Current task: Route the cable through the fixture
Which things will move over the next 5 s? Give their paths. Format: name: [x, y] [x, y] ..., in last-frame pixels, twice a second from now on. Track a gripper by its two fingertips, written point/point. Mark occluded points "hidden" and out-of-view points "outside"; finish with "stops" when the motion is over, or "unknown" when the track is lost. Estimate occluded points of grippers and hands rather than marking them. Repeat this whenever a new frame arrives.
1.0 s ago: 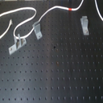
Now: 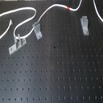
robot gripper: outside [89, 2]/[90, 1] [86, 5]/[87, 3] [82, 9]/[83, 8] [81, 12]/[82, 11] [80, 13]/[81, 12] [79, 14]/[80, 12] [78, 14]/[80, 12] [77, 14]/[79, 13] [77, 15]/[78, 14] [75, 16]/[77, 15]

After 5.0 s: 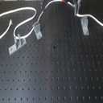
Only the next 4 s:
robot gripper: [75, 16]/[77, 15] [75, 18]/[77, 17] [74, 19]/[76, 19] [75, 20]/[77, 19] [75, 21]/[77, 20] [75, 22]/[77, 20] [75, 22]/[77, 21] [75, 22]/[77, 21] [74, 21]/[76, 19]

